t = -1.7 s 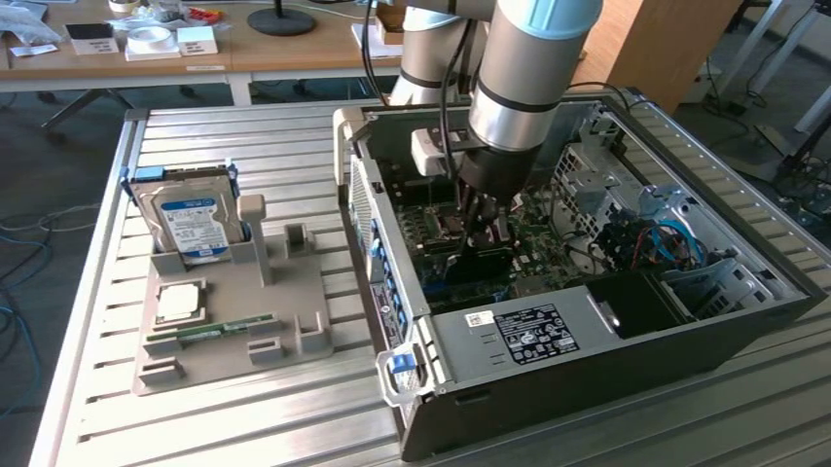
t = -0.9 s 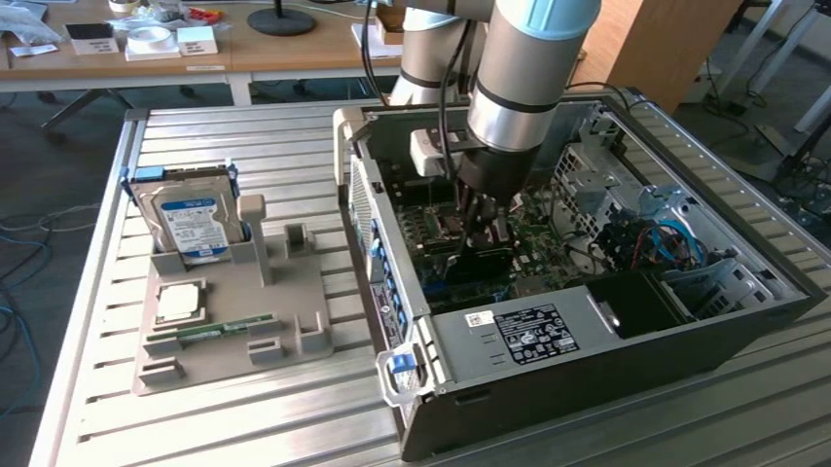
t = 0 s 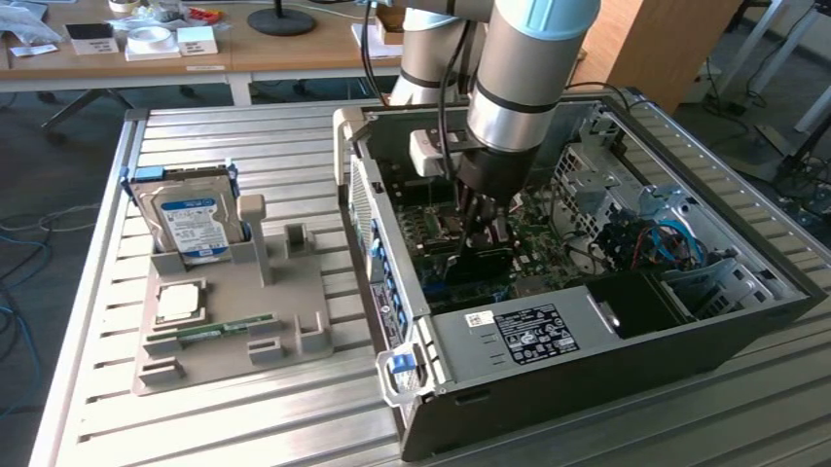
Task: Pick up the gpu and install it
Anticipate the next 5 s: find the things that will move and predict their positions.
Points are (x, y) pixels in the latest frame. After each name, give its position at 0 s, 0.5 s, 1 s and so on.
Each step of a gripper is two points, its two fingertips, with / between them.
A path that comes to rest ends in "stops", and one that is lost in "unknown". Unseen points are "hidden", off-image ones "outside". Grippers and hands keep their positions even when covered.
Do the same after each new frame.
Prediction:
gripper: (467, 253)/(467, 253) (467, 253)/(467, 253) (467, 253)/(467, 253) (469, 245)/(469, 245) (472, 235)/(472, 235) (474, 228)/(474, 228) (476, 223)/(476, 223) (476, 222)/(476, 223) (477, 217)/(477, 218) stops

